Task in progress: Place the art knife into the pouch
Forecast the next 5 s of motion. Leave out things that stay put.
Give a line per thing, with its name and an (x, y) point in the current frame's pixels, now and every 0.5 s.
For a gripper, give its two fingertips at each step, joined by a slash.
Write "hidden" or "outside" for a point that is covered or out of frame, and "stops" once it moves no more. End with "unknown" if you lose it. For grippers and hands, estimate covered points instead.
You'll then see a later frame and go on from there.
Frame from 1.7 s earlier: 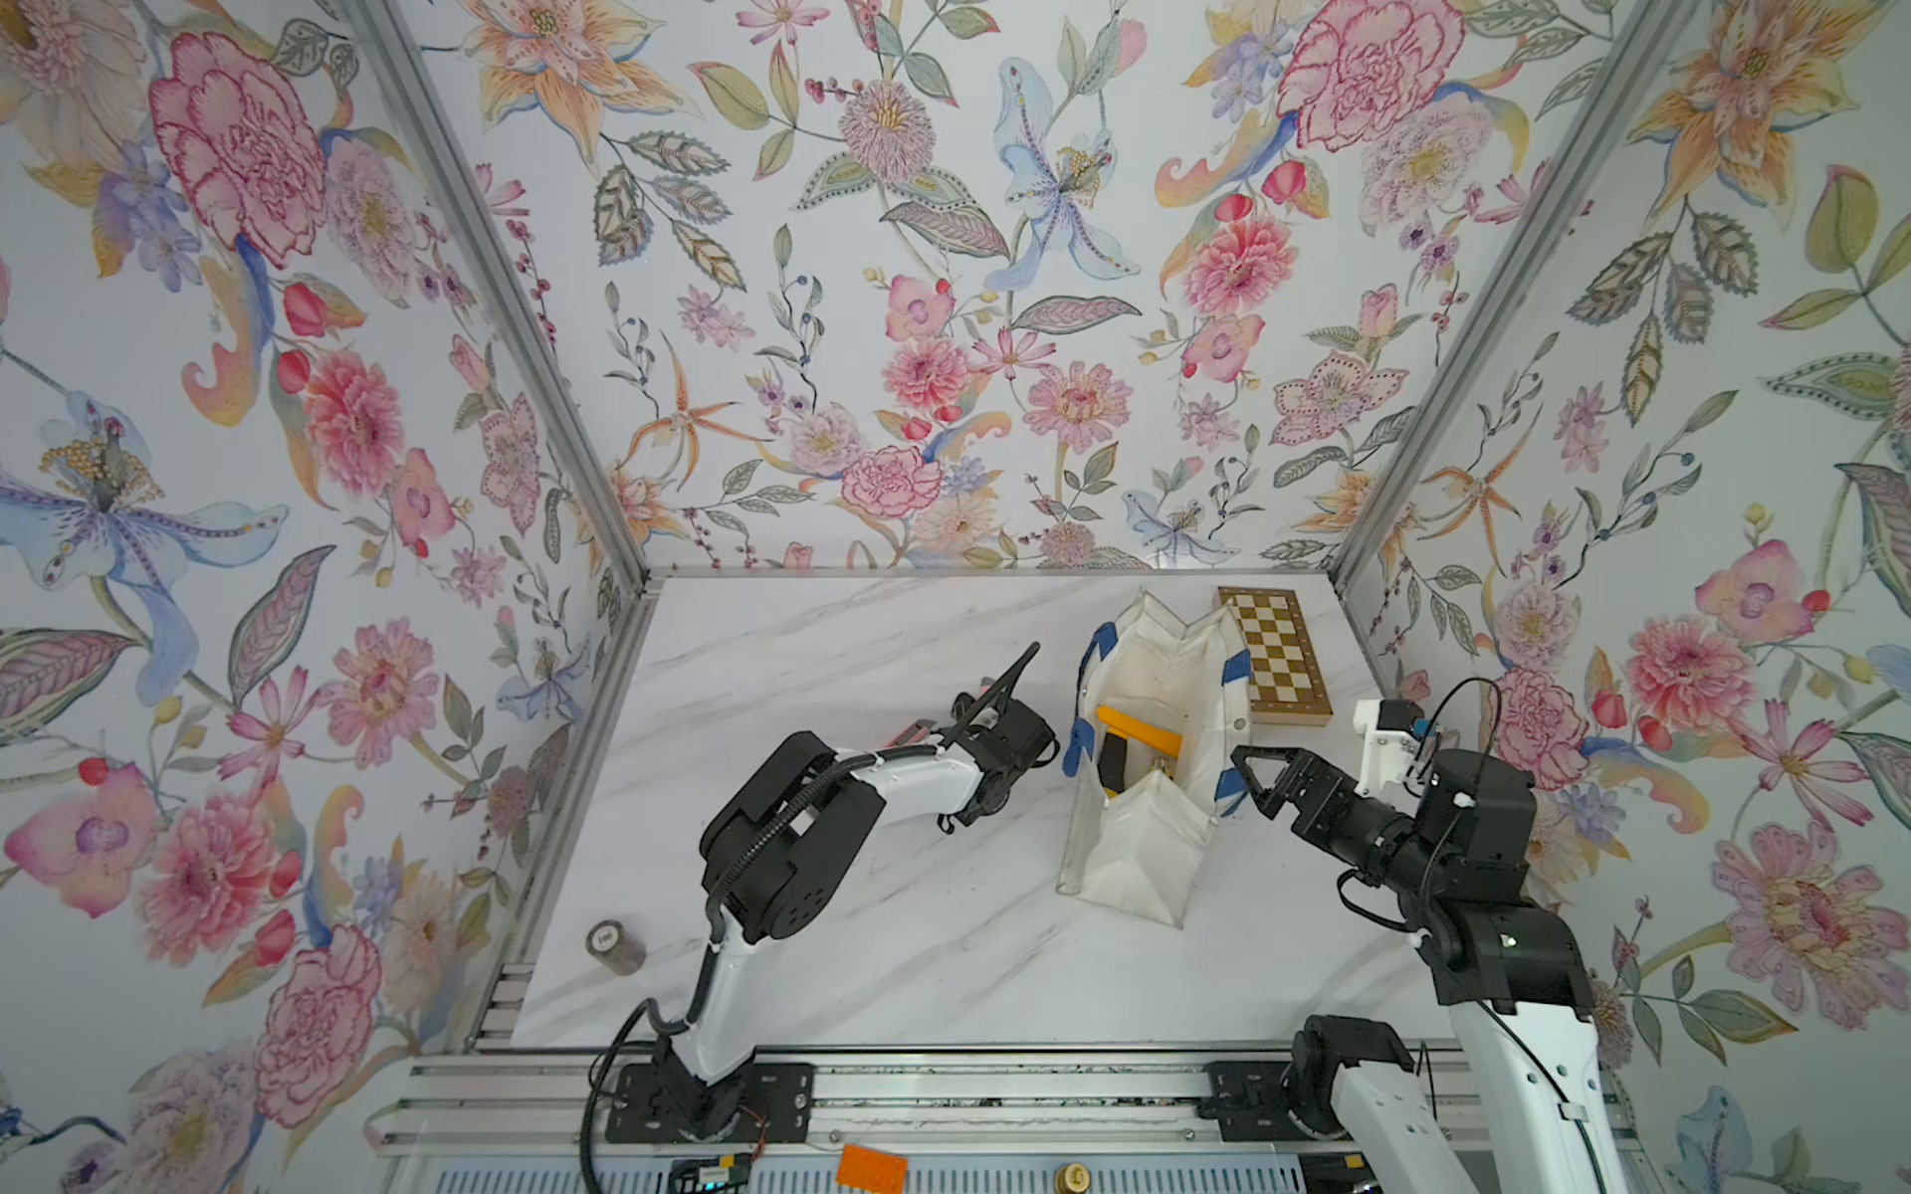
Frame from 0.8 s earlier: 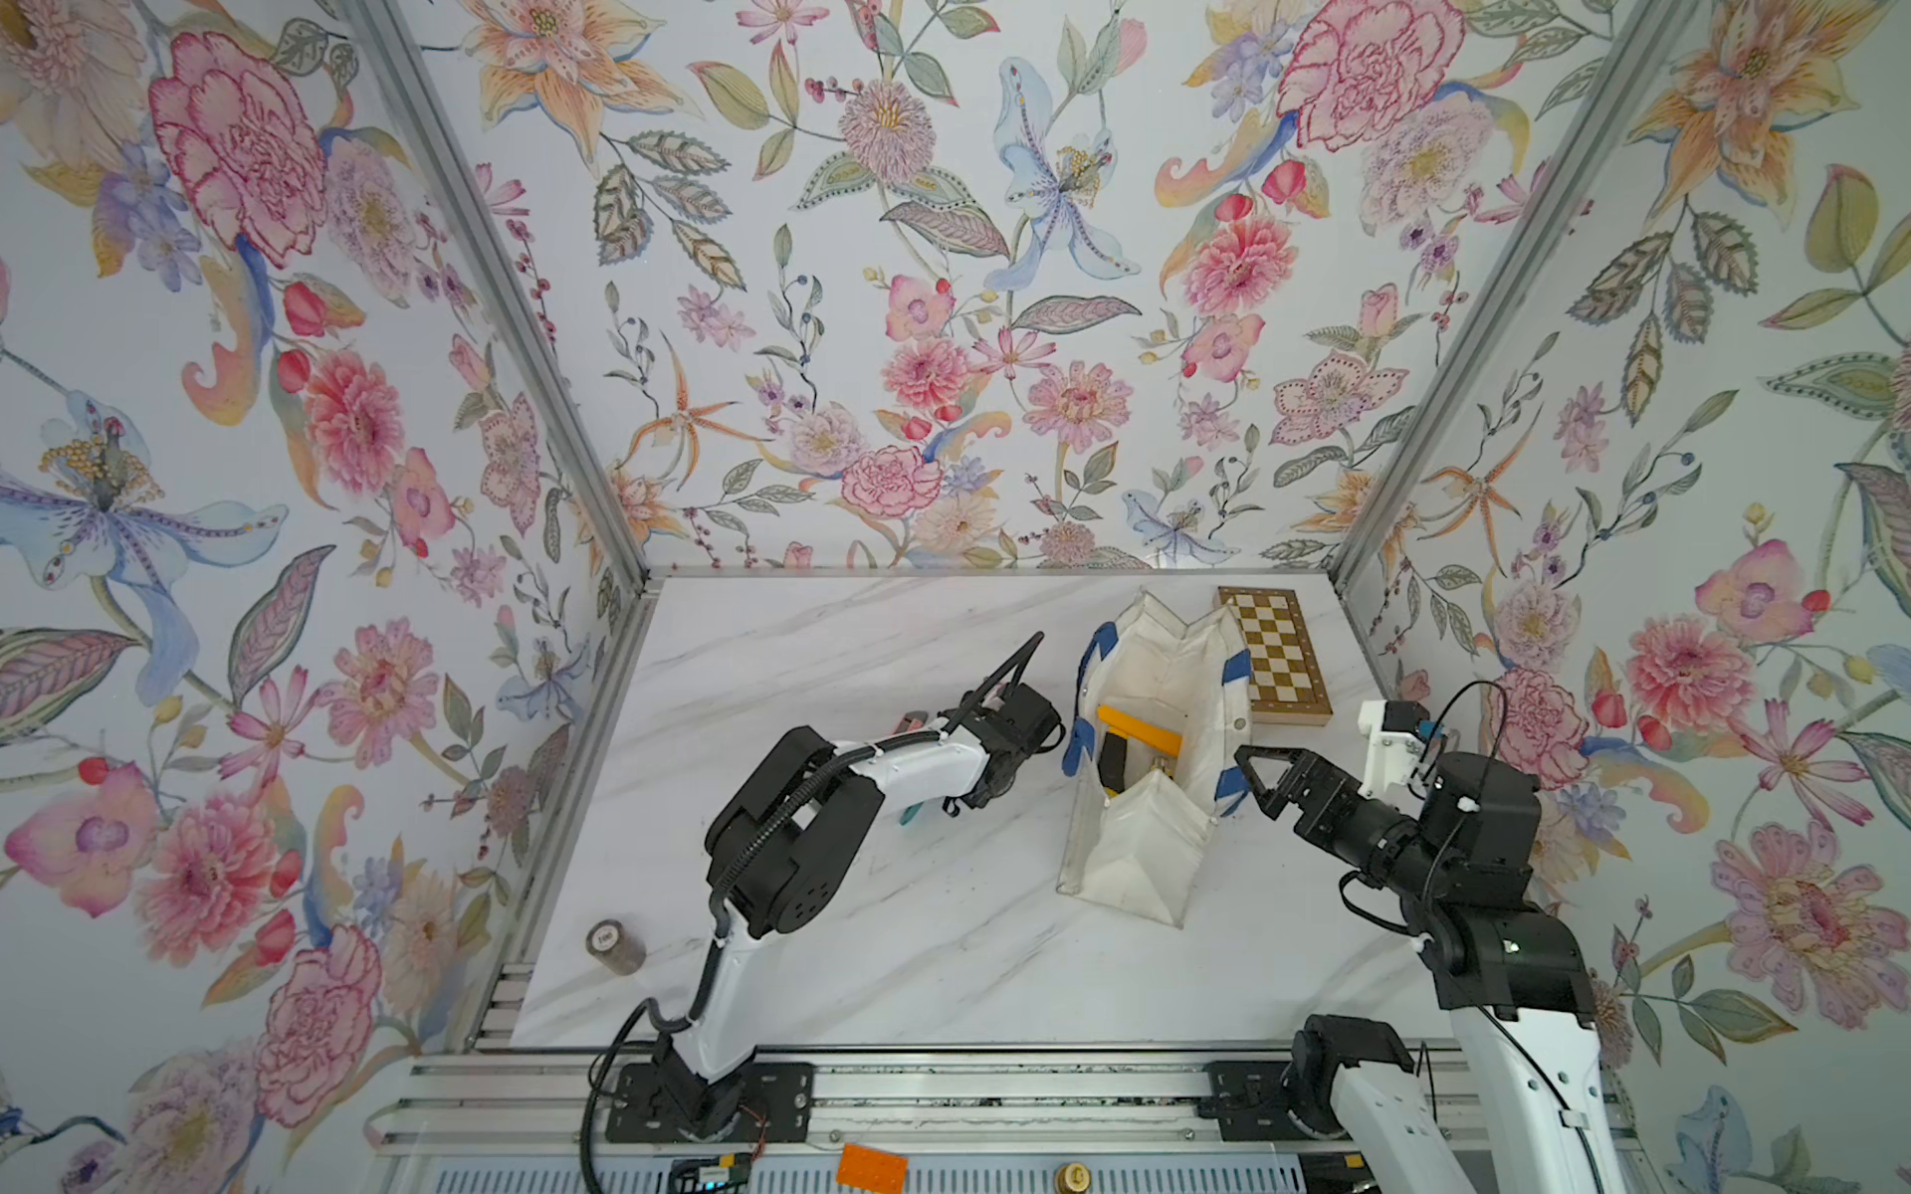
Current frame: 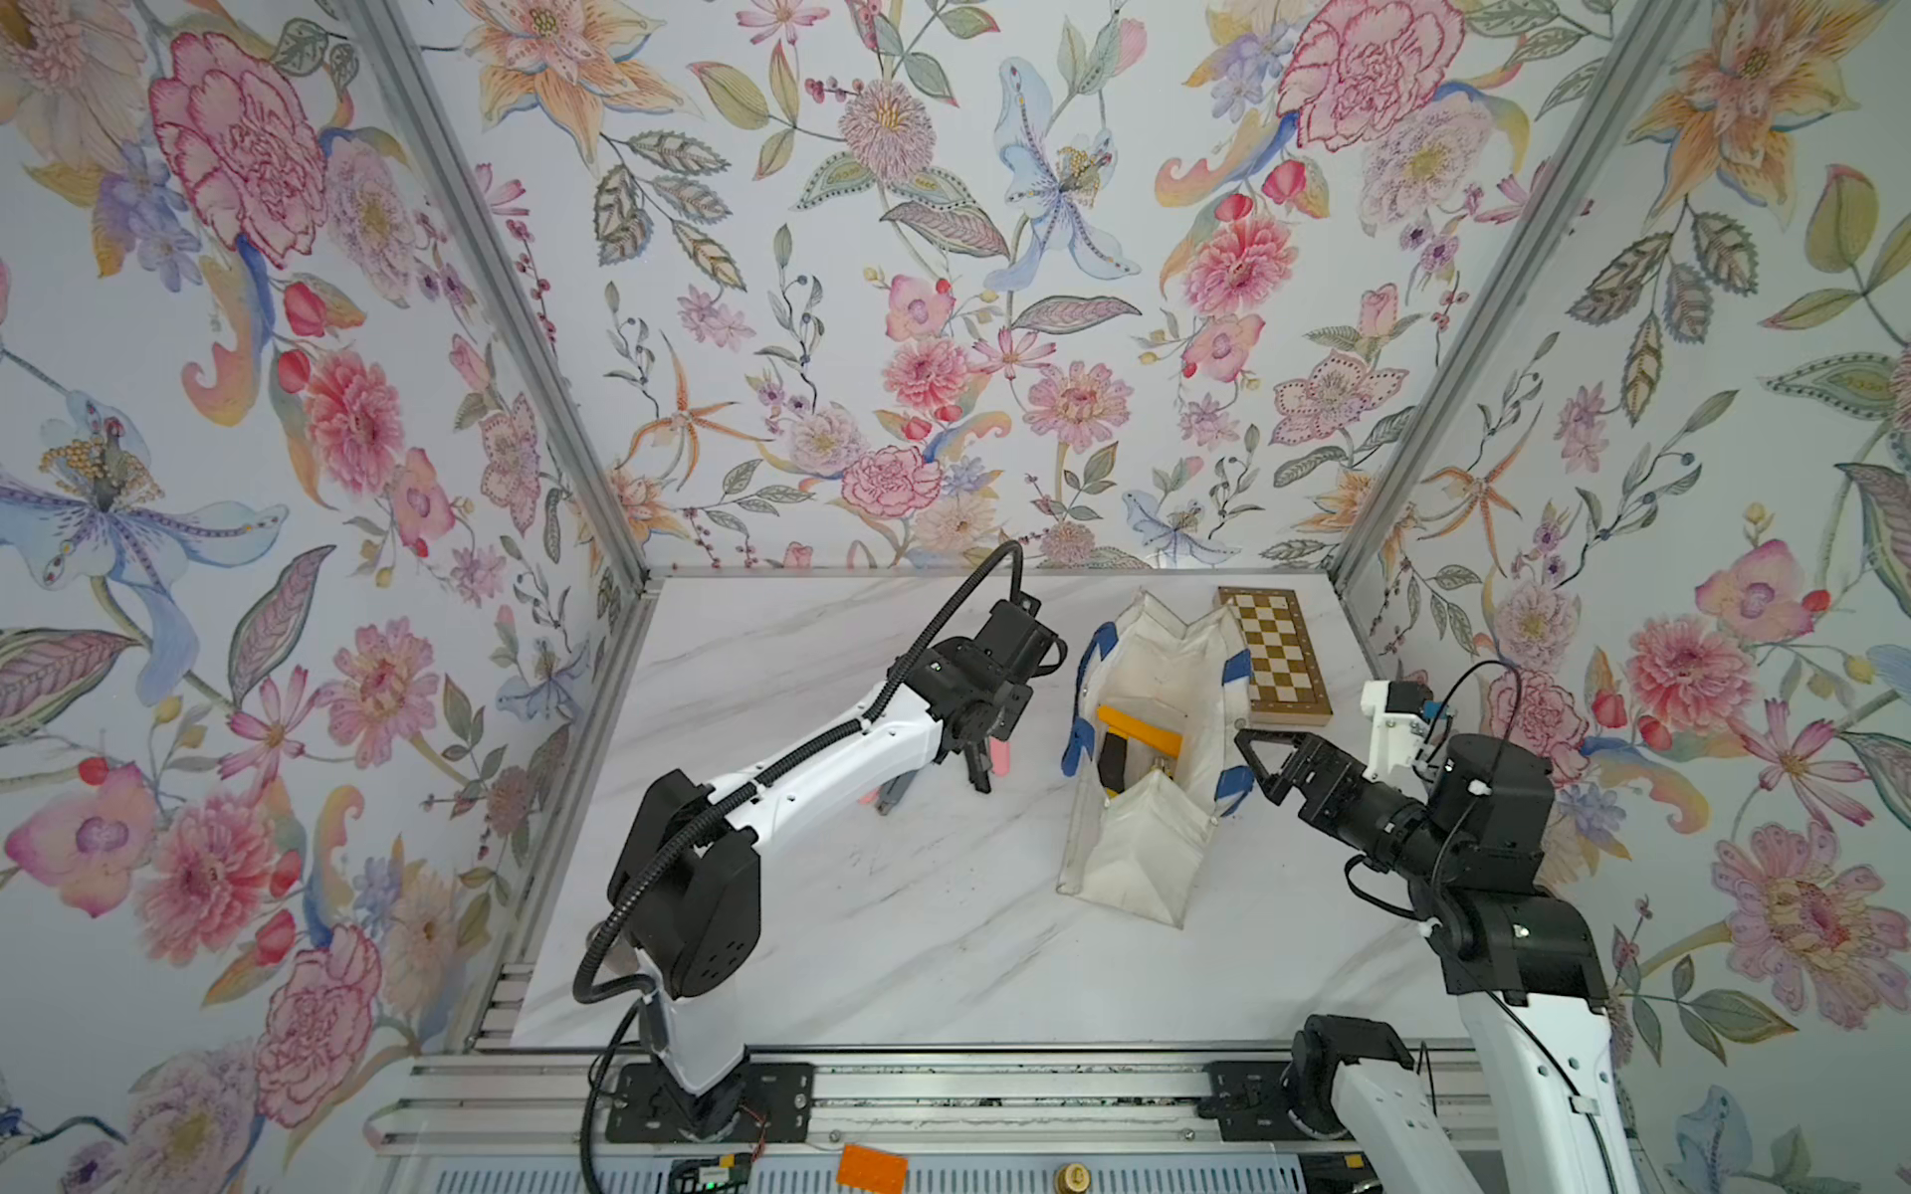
teal art knife: (952, 737) (989, 694) (1057, 672) (1138, 681) hidden hidden hidden hidden hidden hidden hidden
robot's left gripper: (974, 679)/(985, 684) (997, 644)/(1009, 650) (1074, 608)/(1087, 615) (1164, 648)/(1175, 655) (1135, 625)/(1205, 673) (986, 576)/(1066, 610) (885, 625)/(947, 633) (930, 682)/(959, 682) (963, 664)/(991, 665) (959, 694)/(991, 698) (955, 709)/(986, 713)
robot's right gripper: (1239, 735)/(1287, 764) (1231, 706)/(1274, 736) (1232, 696)/(1272, 725) (1239, 697)/(1276, 727) (1245, 707)/(1291, 740) (1259, 705)/(1318, 742) (1235, 676)/(1308, 705) (1211, 678)/(1285, 702) (1207, 682)/(1280, 706) (1215, 689)/(1290, 709) (1221, 697)/(1295, 718)

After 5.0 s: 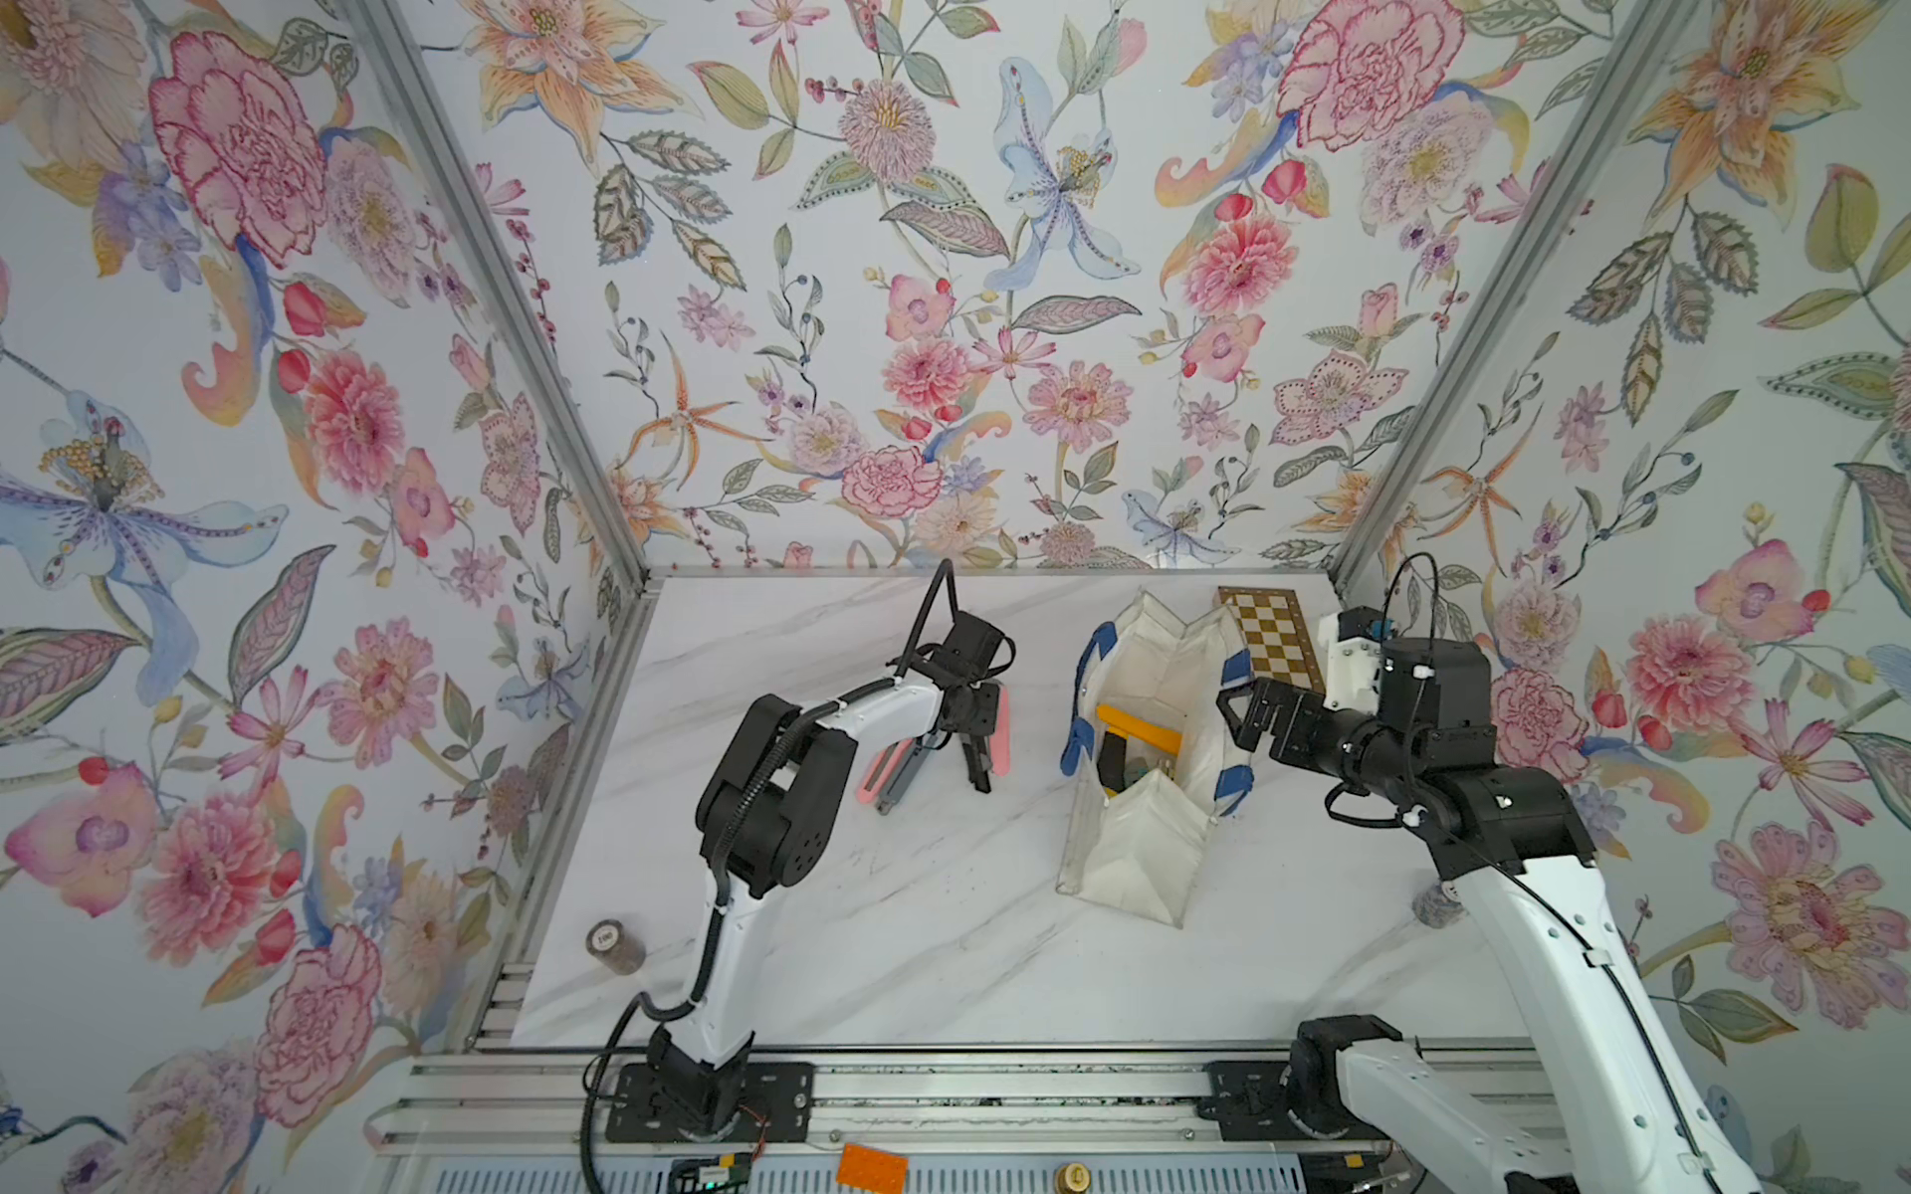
black art knife: (973, 740) (972, 742) (970, 743) (972, 736) (979, 698) (1032, 654) (1111, 653) (1133, 730) (1132, 773) stops
robot's left gripper: (955, 709)/(986, 713) (957, 716)/(987, 721) (961, 712)/(984, 716) (960, 710)/(983, 716) (957, 683)/(982, 689) (1039, 572)/(1067, 581) (1117, 575)/(1146, 588) (1150, 621)/(1198, 646) (1104, 604)/(1178, 644) (932, 614)/(1013, 637) (844, 729)/(922, 738)
robot's right gripper: (1221, 697)/(1295, 718) (1227, 703)/(1301, 723) (1231, 706)/(1304, 727) (1225, 707)/(1295, 728) (1219, 708)/(1286, 731) (1219, 706)/(1284, 731) (1220, 713)/(1284, 738) (1219, 720)/(1281, 745) (1202, 707)/(1274, 722) (1089, 669)/(1167, 661) (945, 636)/(1002, 626)

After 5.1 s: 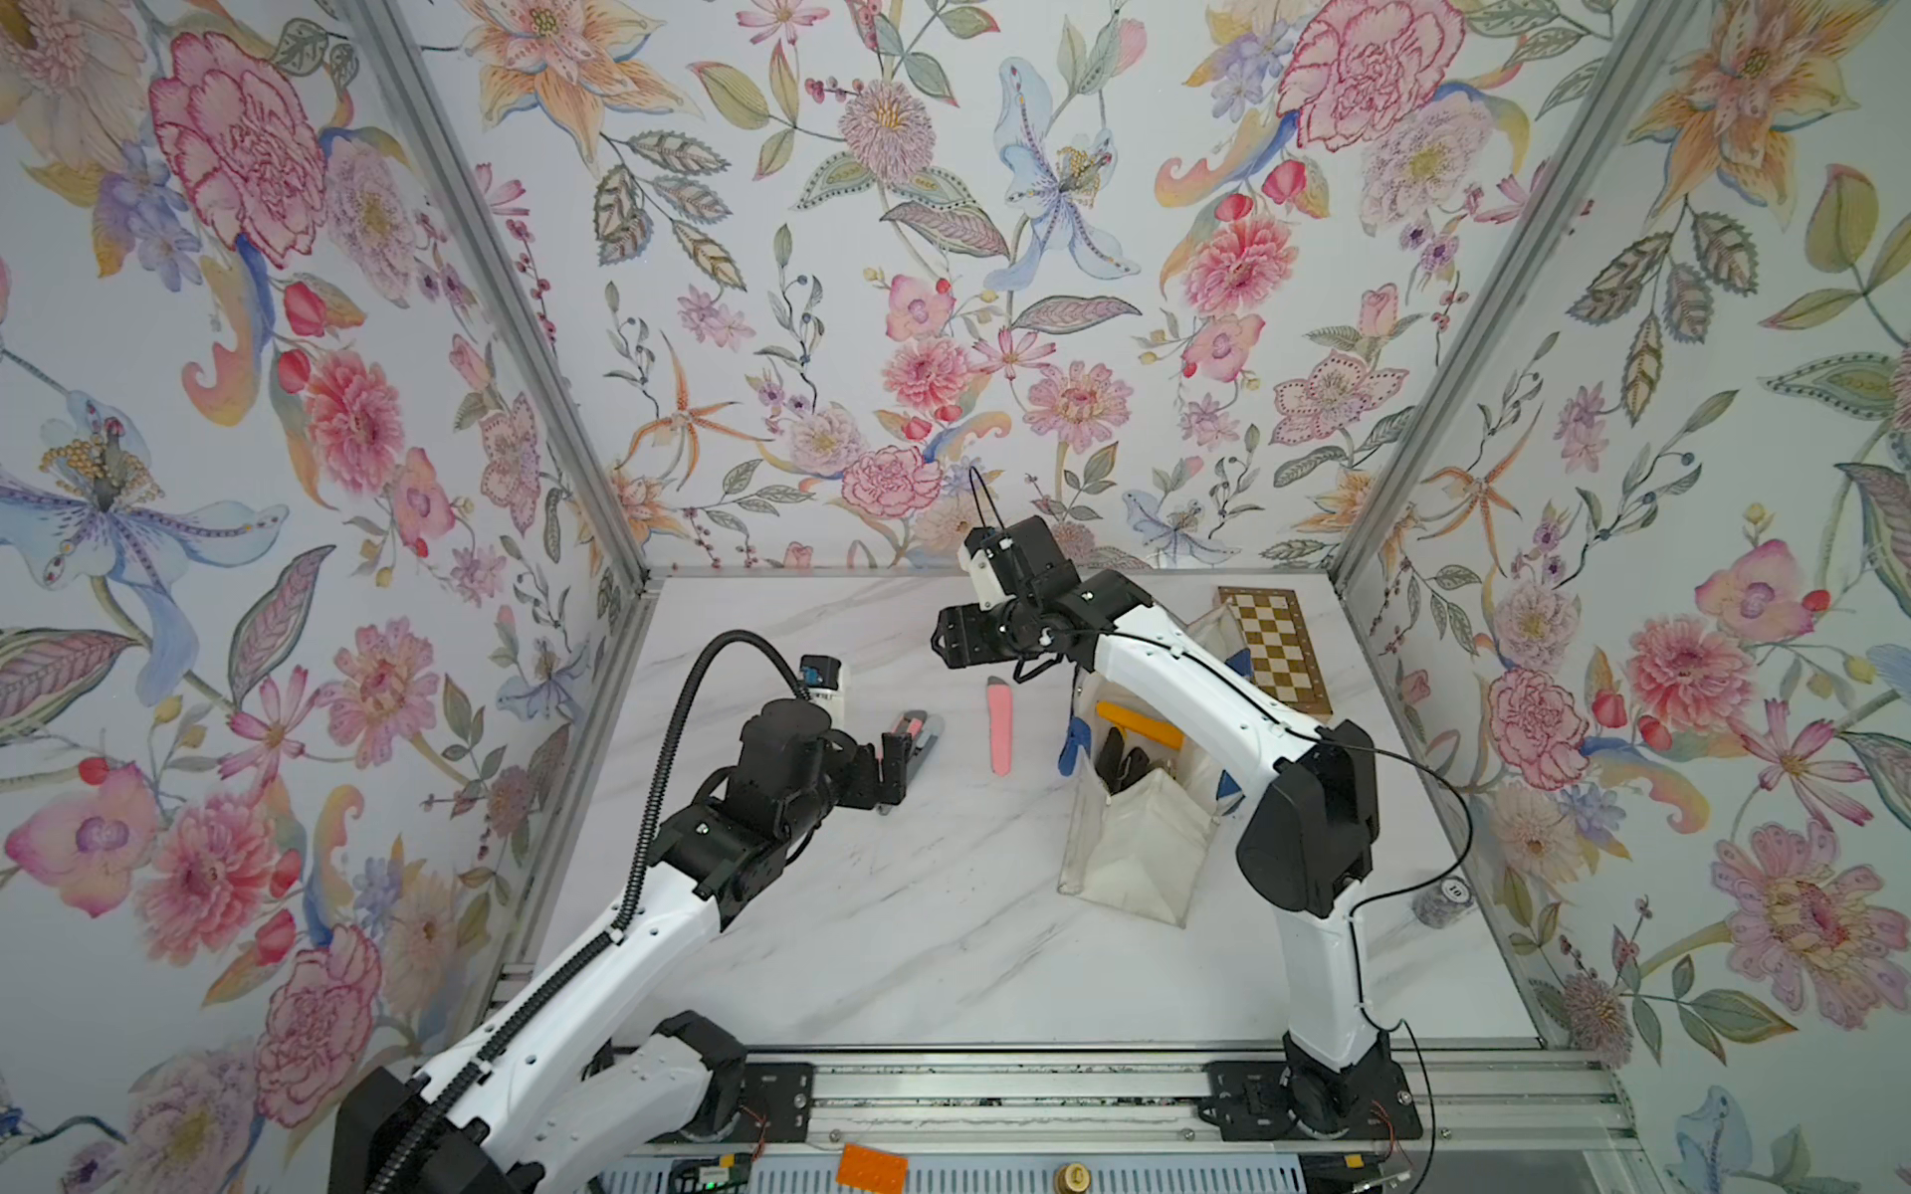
plain pink art knife: (1000, 728) (1000, 728) (1000, 728) (1000, 728) (1003, 728) (1008, 724) (1004, 710) (994, 666) (1067, 621) (1144, 699) (1165, 734)
robot's left gripper: (831, 732)/(909, 740) (840, 746)/(915, 753) (847, 749)/(921, 756) (852, 750)/(925, 756) (854, 753)/(926, 759) (854, 753)/(926, 759) (854, 754)/(926, 761) (855, 751)/(927, 758) (864, 741)/(935, 747) (879, 747)/(943, 760) (895, 745)/(955, 764)
robot's right gripper: (933, 641)/(983, 634) (949, 659)/(982, 659) (988, 665)/(1018, 667) (990, 687)/(1016, 688) (991, 697)/(1015, 697) (990, 698)/(1012, 698) (991, 705)/(1000, 704) (971, 620)/(981, 619) (1046, 555)/(1057, 555) (1141, 633)/(1153, 635) (1161, 683)/(1176, 688)

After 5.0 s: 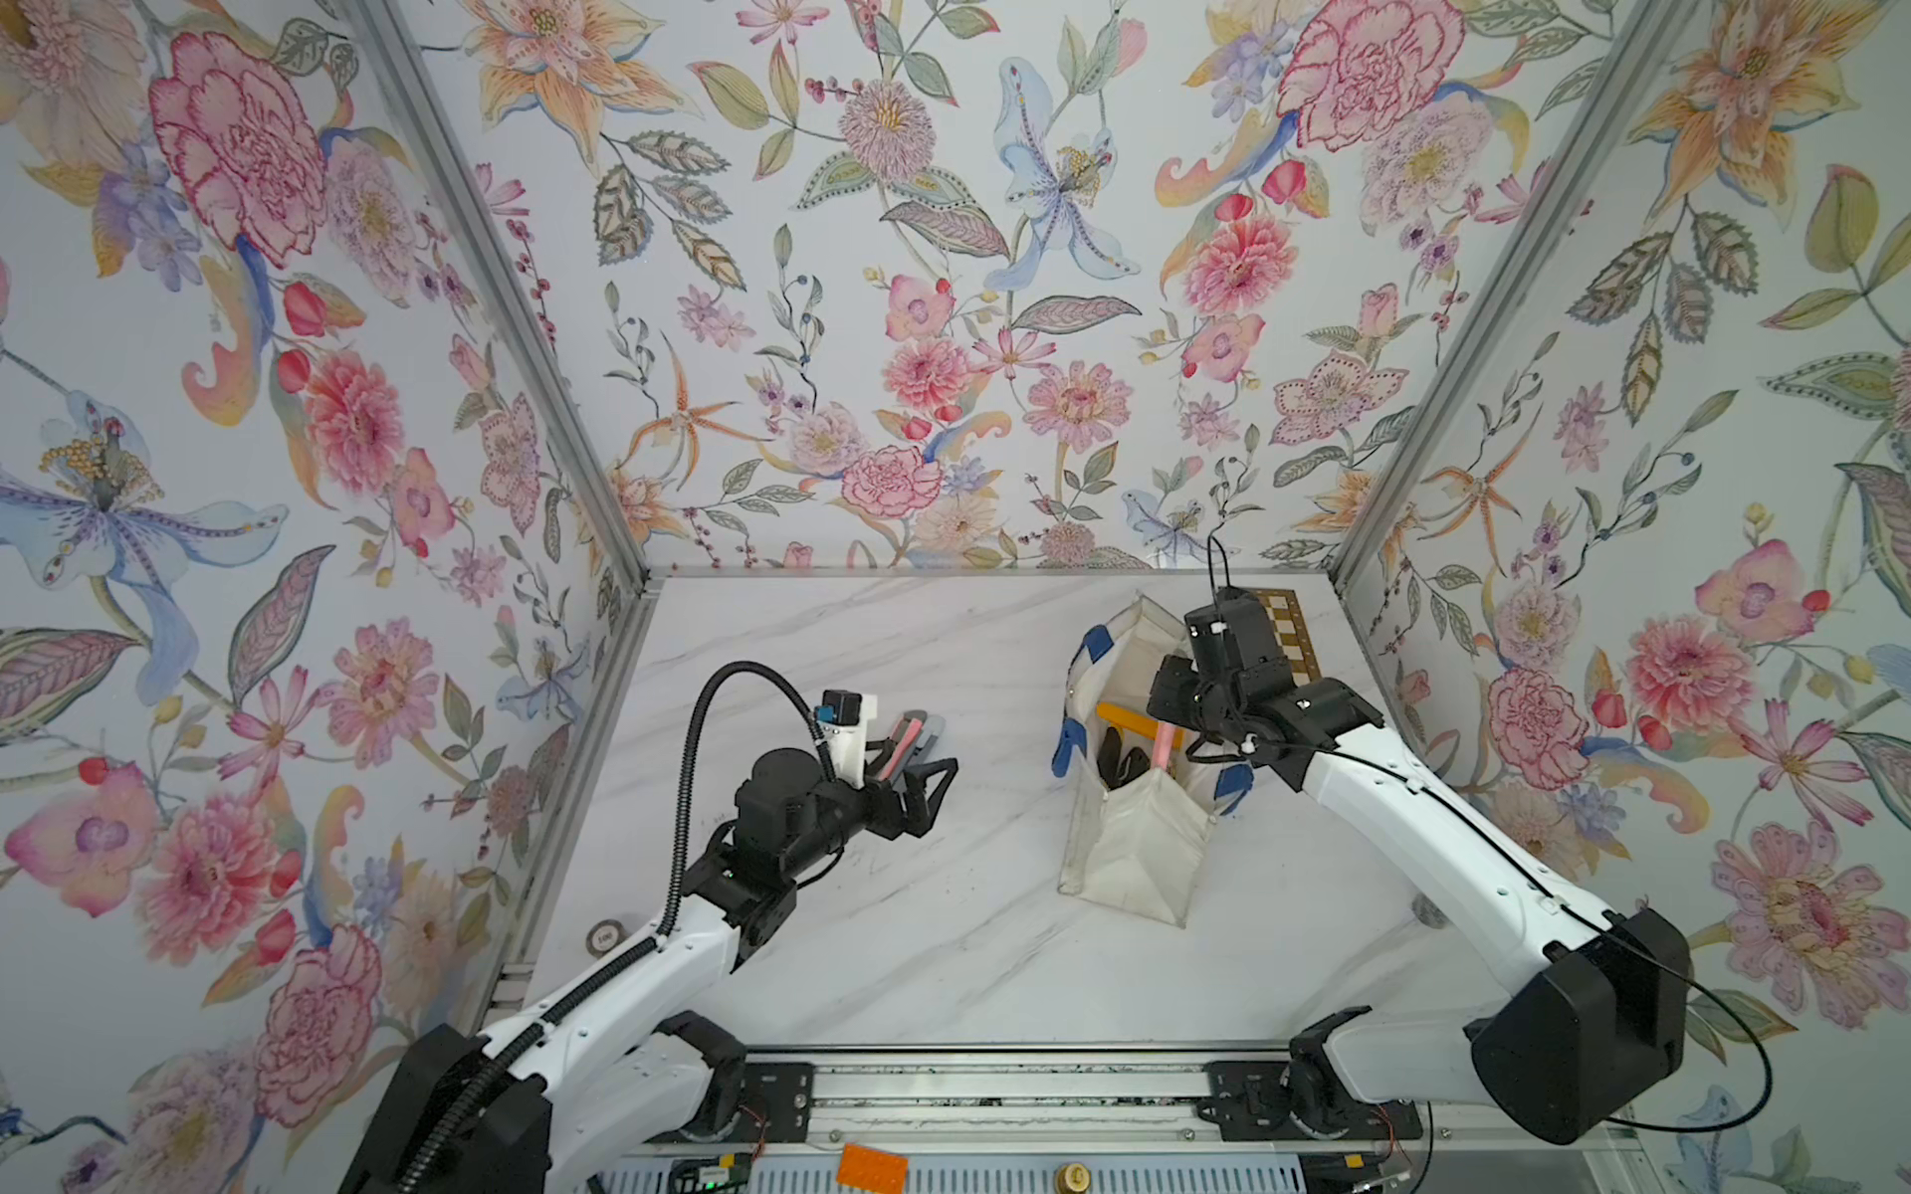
plain pink art knife: (1165, 734) (1134, 770) stops
robot's left gripper: (895, 745)/(955, 764) (881, 747)/(945, 762) (869, 736)/(927, 743) (873, 706)/(916, 710) (876, 714)/(906, 717) (882, 721)/(908, 724) (885, 724)/(910, 727) (887, 730)/(913, 733) (896, 719)/(911, 721) (908, 714)/(923, 716) (916, 720)/(937, 724)
robot's right gripper: (1161, 683)/(1176, 688) (1119, 654)/(1192, 677) (1162, 648)/(1232, 665) (1148, 711)/(1211, 723) (1138, 714)/(1200, 724) (1143, 713)/(1206, 725) (1150, 712)/(1213, 726) (1164, 709)/(1226, 727) (1172, 710)/(1232, 730) (1180, 714)/(1239, 736) (1192, 714)/(1250, 739)

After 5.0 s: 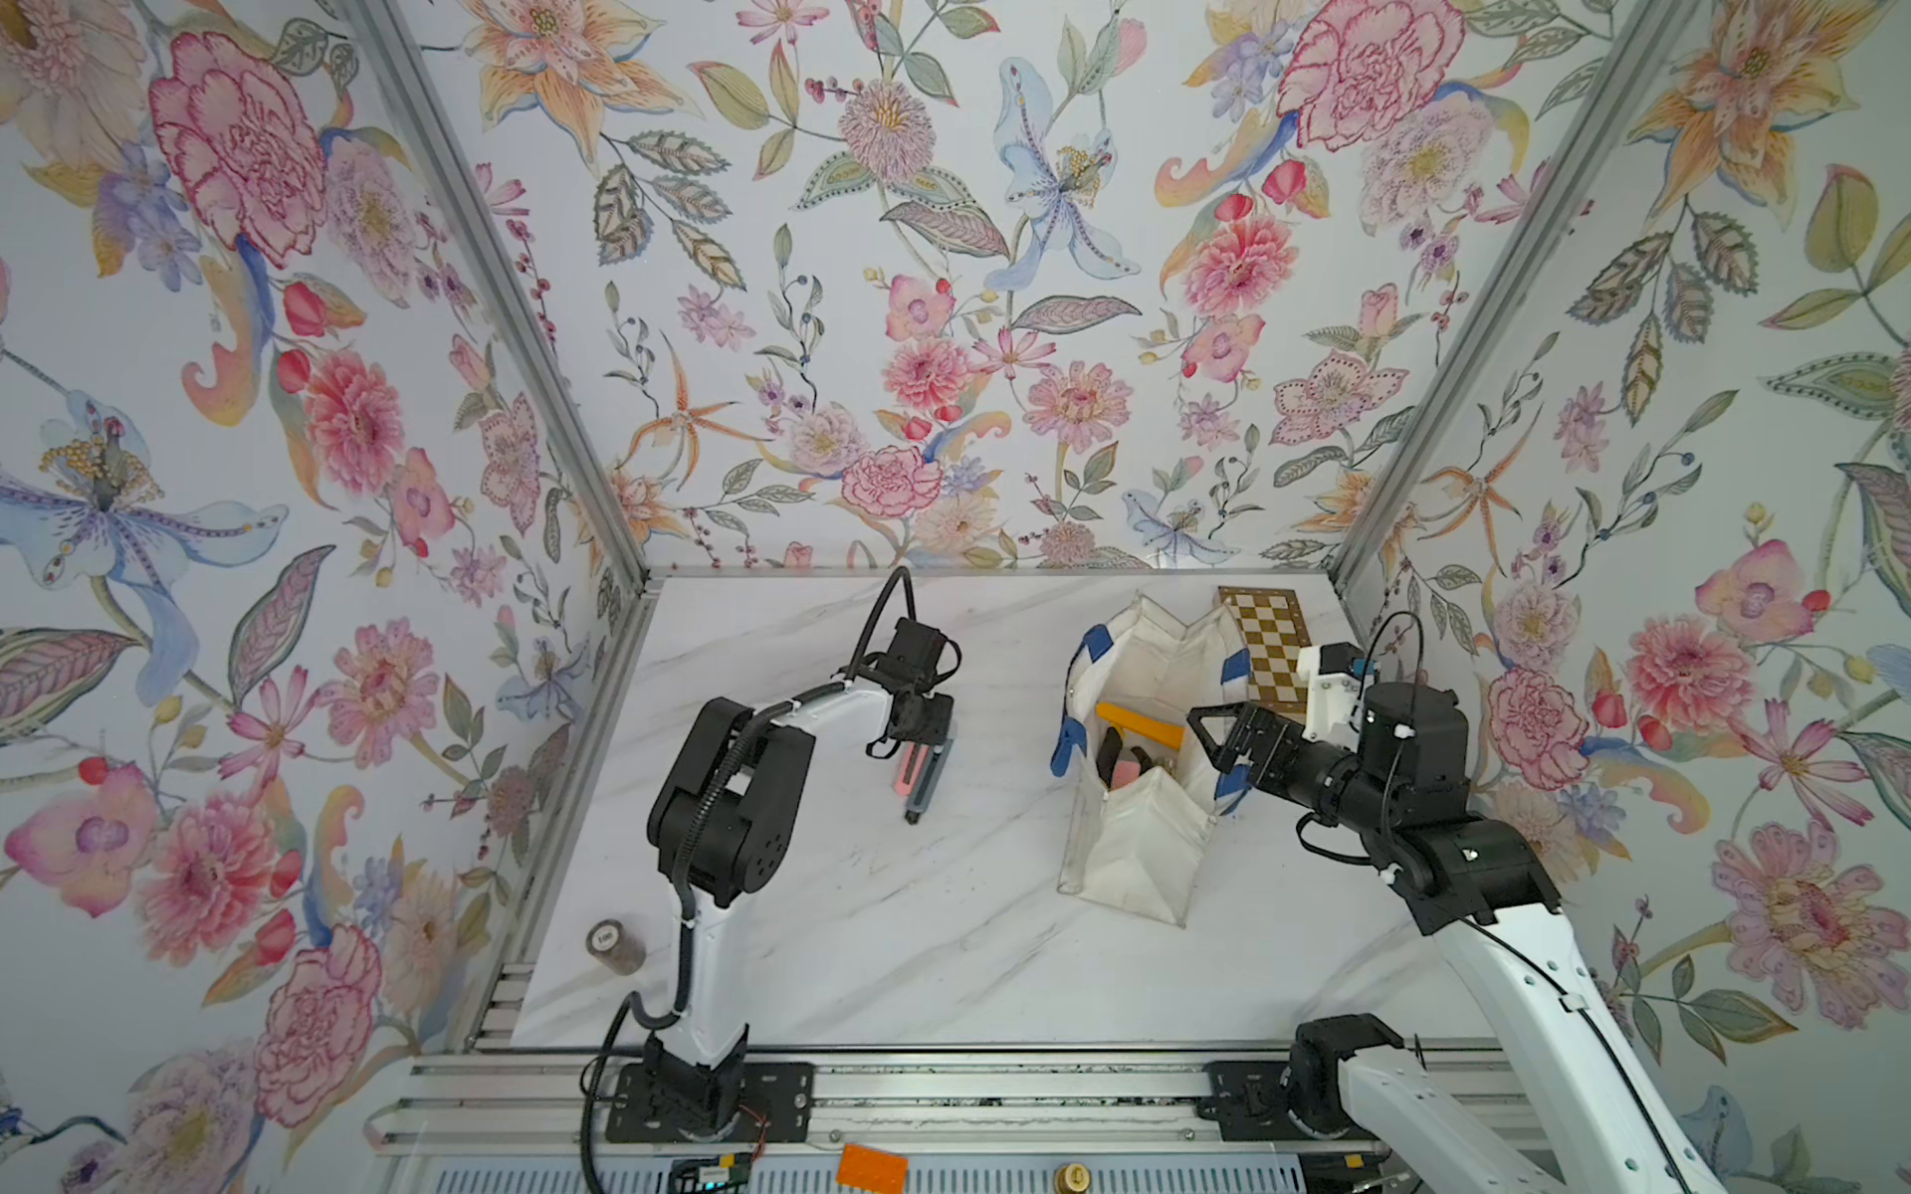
pink art knife with dark slider: (914, 752) (920, 754) (929, 761) (940, 770) (954, 777) (951, 777) (941, 771) (942, 774) (945, 775) (938, 765) (939, 737)
grey-blue art knife: (929, 773) (933, 775) (939, 779) (947, 784) (961, 791) stops
robot's left gripper: (917, 721)/(938, 725) (923, 718)/(944, 723) (928, 721)/(946, 728) (938, 725)/(955, 732) (953, 734)/(968, 742) (954, 736)/(984, 752) (947, 729)/(974, 742) (947, 733)/(971, 746) (951, 730)/(968, 740) stops
robot's right gripper: (1192, 714)/(1250, 739) (1203, 714)/(1259, 740) (1206, 718)/(1261, 745) (1213, 721)/(1267, 748) (1216, 722)/(1269, 750) stops

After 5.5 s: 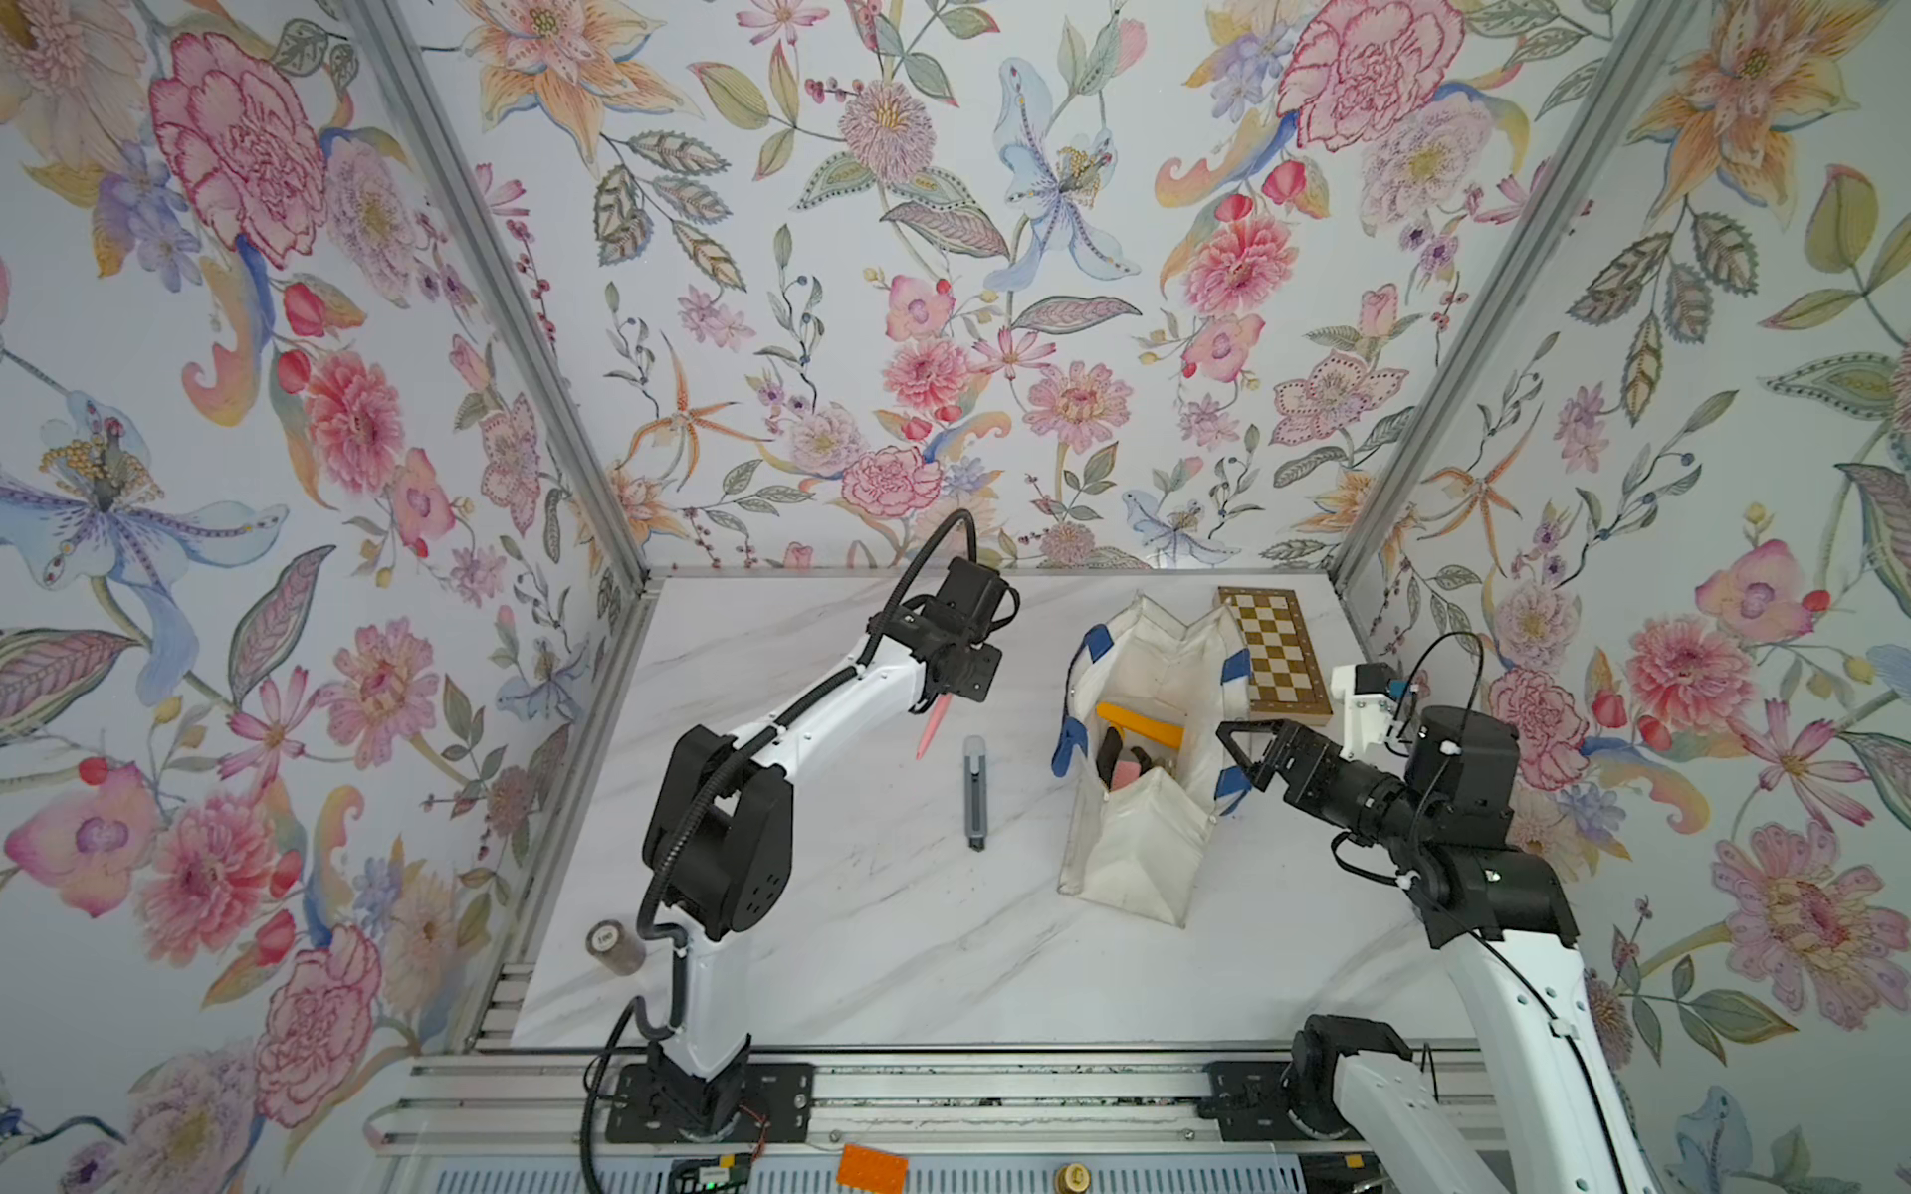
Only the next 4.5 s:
pink art knife with dark slider: (941, 710) (1028, 666) (1105, 654) (1141, 711) (1141, 761) stops
robot's left gripper: (956, 662)/(967, 667) (1055, 564)/(1069, 570) (1158, 589)/(1171, 596) (1166, 615)/(1216, 645) (1082, 588)/(1159, 628) (910, 593)/(988, 609) (923, 690)/(975, 701) (929, 738)/(972, 749) (949, 749)/(990, 761) (958, 754)/(979, 761)
robot's right gripper: (1221, 728)/(1269, 753) (1221, 727)/(1267, 750) (1224, 732)/(1269, 754) (1224, 738)/(1268, 760) (1227, 737)/(1274, 761) (1232, 735)/(1281, 760) (1241, 750)/(1295, 775) (1243, 759)/(1304, 785) stops

